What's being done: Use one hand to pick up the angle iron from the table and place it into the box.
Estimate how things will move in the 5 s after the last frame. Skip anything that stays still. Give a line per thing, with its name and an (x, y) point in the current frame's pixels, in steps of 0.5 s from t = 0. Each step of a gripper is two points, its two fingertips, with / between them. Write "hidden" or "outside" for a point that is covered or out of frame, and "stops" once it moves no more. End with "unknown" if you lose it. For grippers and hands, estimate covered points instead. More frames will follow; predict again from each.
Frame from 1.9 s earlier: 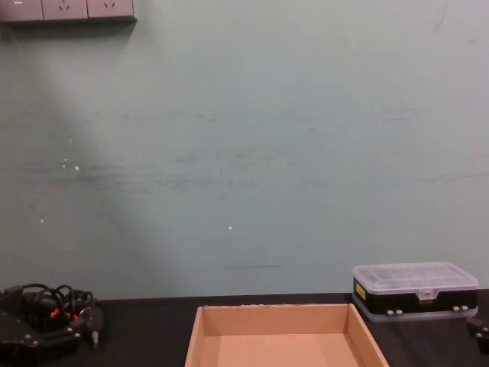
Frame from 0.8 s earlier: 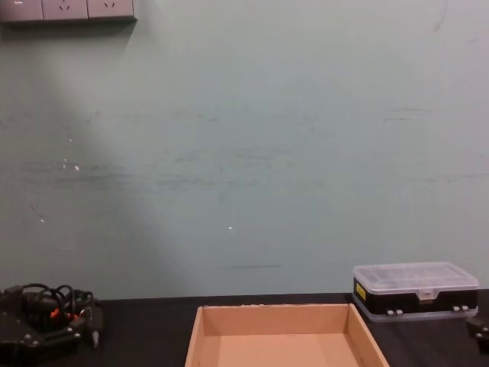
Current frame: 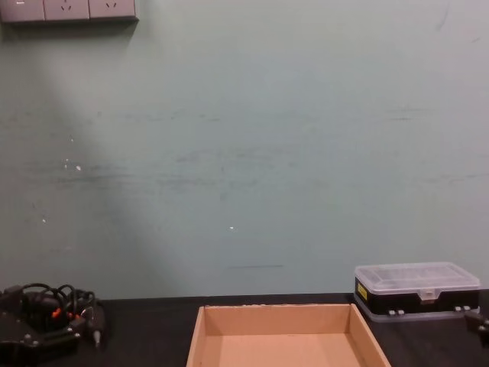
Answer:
robot's right gripper: (472, 322)/outside outside outside outside outside outside outside outside outside outside (455, 323)/(458, 320)

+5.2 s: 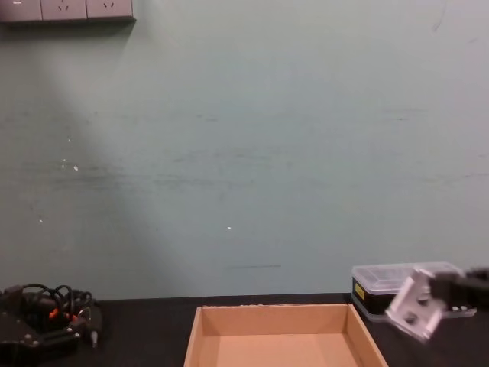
silver angle bracket: (416, 306) (349, 301) (281, 296) (278, 332) (280, 352) (274, 354) stops
robot's right gripper: (426, 282)/(430, 280) (346, 271)/(350, 268) (289, 282)/(293, 279) (282, 302)/(286, 299) (272, 305)/(291, 292) (272, 302)/(310, 275) (324, 306)/(363, 272) outside/(452, 328) outside outside outside

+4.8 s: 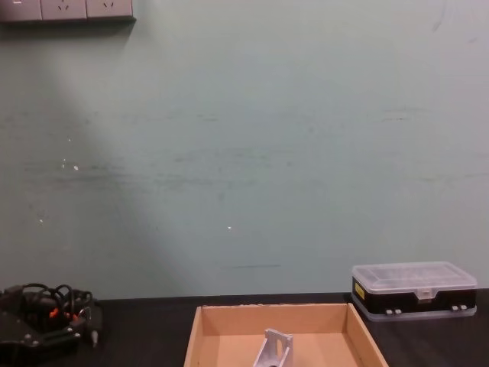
silver angle bracket: hidden hidden hidden hidden hidden hidden hidden (439, 344) (341, 286) (340, 303) (325, 322)
robot's right gripper: outside outside outside outside outside outside outside outside/(372, 362) (340, 276)/(342, 273) (327, 291)/(329, 289) (316, 314)/(319, 311)

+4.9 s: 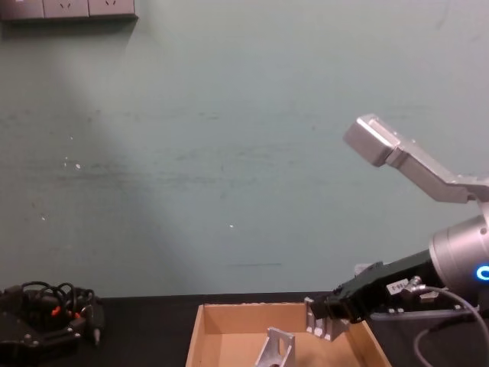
silver angle bracket: (325, 320) (321, 330) (309, 357) (312, 356) stops
robot's right gripper: (316, 311)/(318, 308) (311, 319)/(314, 316) (304, 323)/(316, 312) (295, 330)/(323, 306) (290, 321)/(322, 295) (276, 323)/(294, 295) outside/(247, 351) outside outside outside outside

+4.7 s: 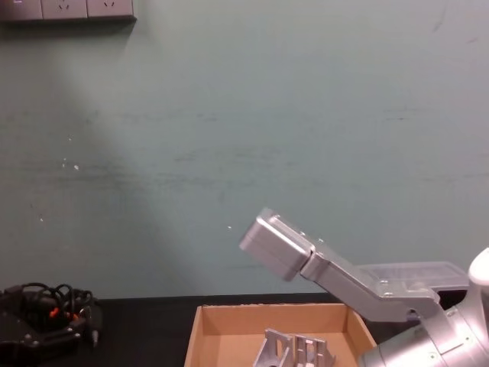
silver angle bracket: hidden hidden hidden hidden hidden hidden (321, 350) (321, 361) hidden hidden hidden
robot's right gripper: outside outside outside outside outside (270, 309)/(277, 302) (300, 349)/(308, 342) (300, 358)/(308, 351) (292, 364)/(312, 345) (279, 365)/(315, 332) (285, 291)/(329, 266)

